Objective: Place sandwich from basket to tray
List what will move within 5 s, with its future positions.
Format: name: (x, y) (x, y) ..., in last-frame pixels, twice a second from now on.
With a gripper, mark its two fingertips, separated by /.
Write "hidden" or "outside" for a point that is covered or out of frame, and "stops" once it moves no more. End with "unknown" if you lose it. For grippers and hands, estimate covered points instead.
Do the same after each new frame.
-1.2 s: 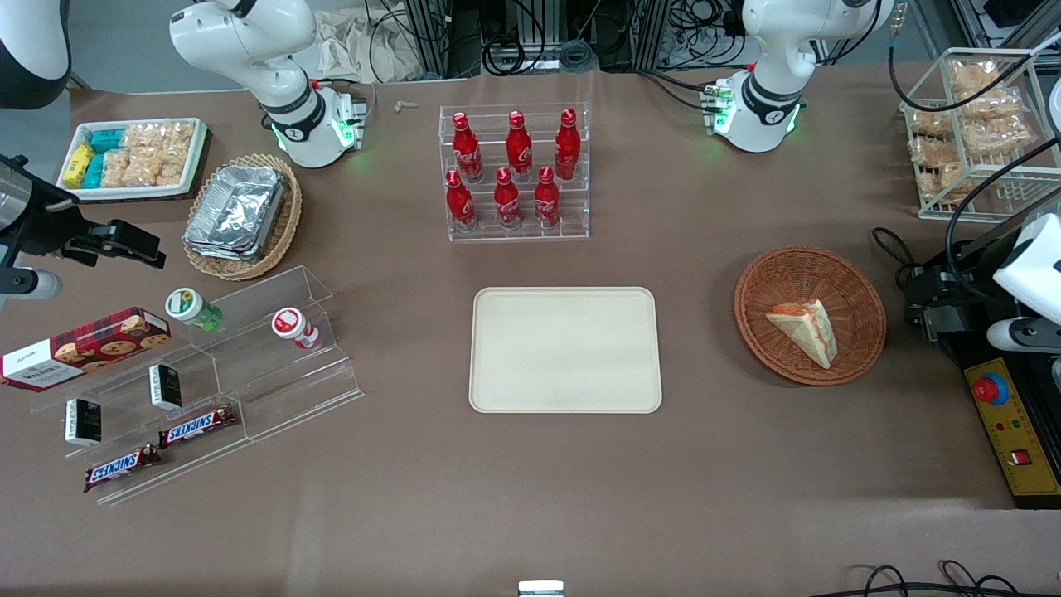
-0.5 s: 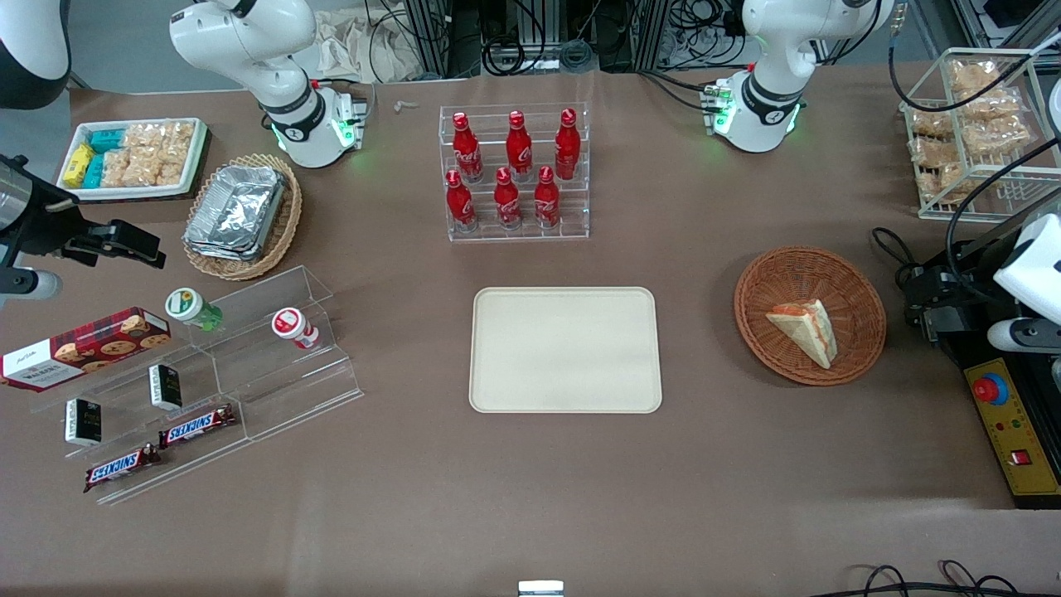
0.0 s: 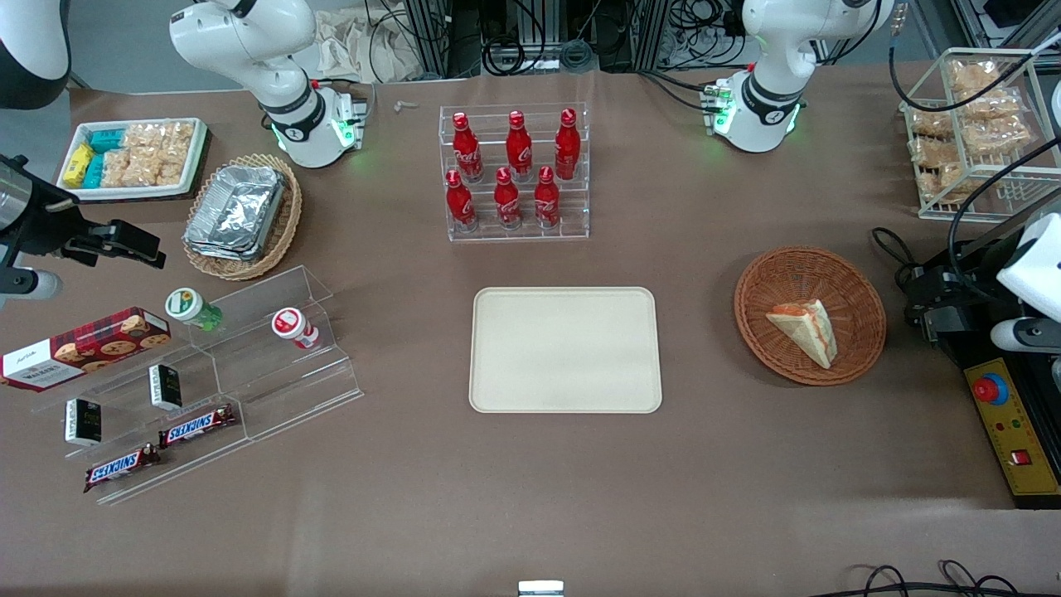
triangular sandwich: (806, 330) (806, 330) (806, 330) (806, 330) (806, 330) (806, 330) (806, 330) (806, 331) (807, 331) (829, 328) (799, 326)
gripper: (912, 312)/(986, 314) (913, 305)/(986, 307) (896, 298)/(966, 299) (853, 290)/(912, 288) (816, 300)/(866, 292) (799, 309)/(843, 296) (791, 325)/(831, 307) (795, 325)/(815, 315) (803, 327)/(811, 322) (835, 320)/(843, 315) (813, 316)/(822, 312)

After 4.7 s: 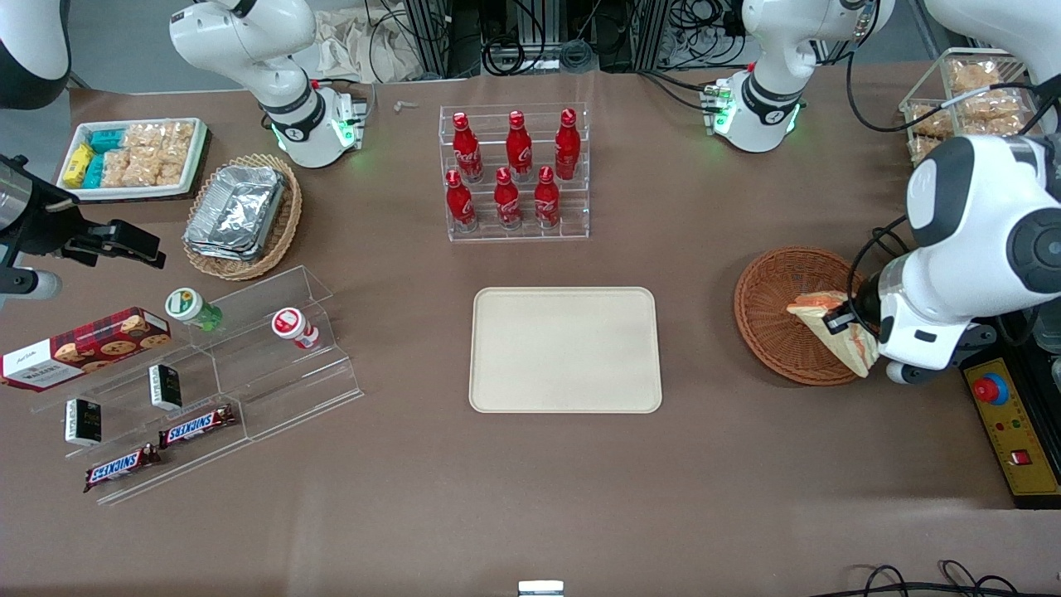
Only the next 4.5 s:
triangular sandwich: (837, 328) (772, 323) (702, 327) (668, 338) (648, 345) hidden hidden (637, 358) stops
gripper: (835, 319)/(843, 314) (774, 312)/(783, 309) (699, 318)/(708, 316) (653, 329)/(662, 328) (645, 338)/(653, 339) (633, 339)/(649, 341) (626, 340)/(672, 346) (721, 332)/(778, 331) (796, 329)/(857, 321) (825, 330)/(892, 322)

